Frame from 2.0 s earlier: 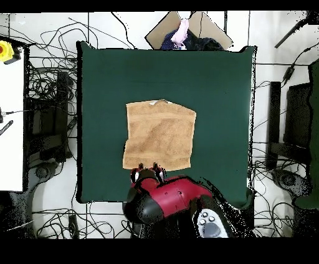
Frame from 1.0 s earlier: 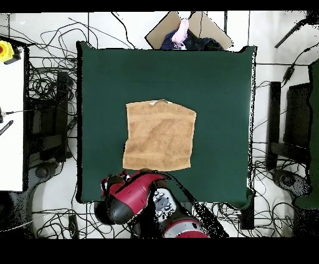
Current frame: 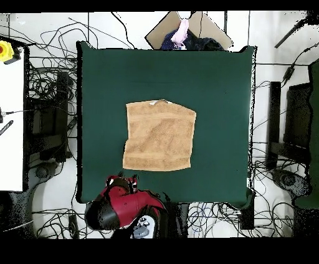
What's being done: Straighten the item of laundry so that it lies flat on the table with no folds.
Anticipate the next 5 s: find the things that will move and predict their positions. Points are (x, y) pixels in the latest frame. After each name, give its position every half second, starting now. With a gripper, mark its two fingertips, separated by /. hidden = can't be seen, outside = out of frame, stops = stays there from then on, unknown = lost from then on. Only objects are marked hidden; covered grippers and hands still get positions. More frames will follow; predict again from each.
gripper: (123, 173)/(132, 174) (128, 167)/(137, 168) (131, 167)/(140, 169) (133, 173)/(141, 176) (132, 174)/(141, 177) (131, 169)/(139, 171) (127, 166)/(136, 168) (123, 159)/(132, 160) (123, 157)/(132, 158) (126, 157)/(134, 158) (130, 152)/(138, 154)

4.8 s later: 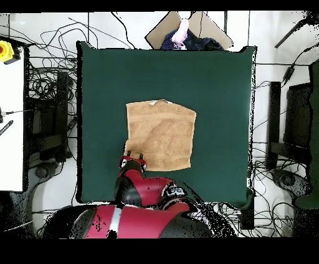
gripper: (129, 153)/(138, 154) (128, 150)/(136, 152) (121, 144)/(129, 145) (126, 142)/(134, 143) (128, 141)/(136, 143) (128, 140)/(136, 142) (128, 139)/(137, 141) (128, 140)/(137, 142) (129, 140)/(137, 141) stops

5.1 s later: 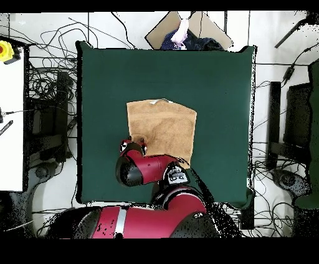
gripper: (130, 138)/(138, 139) (130, 135)/(138, 137) (132, 132)/(142, 134) (133, 129)/(143, 131) (137, 126)/(147, 128) (148, 124)/(157, 126) (145, 124)/(155, 126) (145, 124)/(155, 126) (148, 134)/(157, 136) (139, 148)/(148, 149) (122, 152)/(131, 149)

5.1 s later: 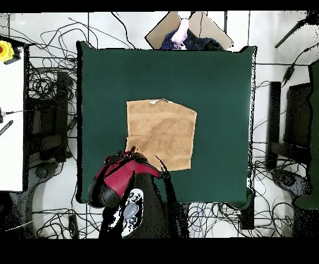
gripper: (122, 152)/(131, 149) (131, 146)/(140, 144) (143, 144)/(151, 142) (150, 143)/(158, 142) (154, 137)/(163, 136) (149, 139)/(158, 138) (135, 144)/(143, 141) (137, 144)/(144, 141) (140, 147)/(148, 144) (142, 148)/(150, 145) (138, 150)/(145, 146)

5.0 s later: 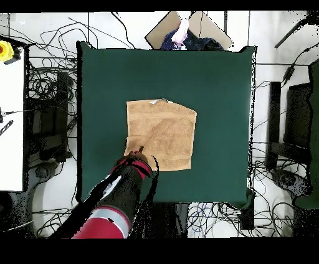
gripper: (131, 152)/(138, 149) (120, 157)/(127, 153) (126, 157)/(132, 153) (128, 156)/(135, 152) (133, 156)/(140, 152) (138, 158)/(145, 155) (141, 160)/(147, 157) (141, 160)/(148, 157) (144, 160)/(144, 160) stops

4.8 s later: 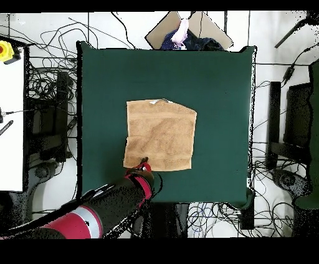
gripper: (144, 160)/(144, 160) (145, 159)/(145, 159) (145, 160)/(152, 157) (146, 160)/(152, 157) (144, 162)/(151, 159) (134, 163)/(141, 159) (119, 168)/(126, 165) (117, 173)/(125, 171) (124, 172)/(132, 171) (131, 172)/(139, 170) (133, 171)/(141, 169)

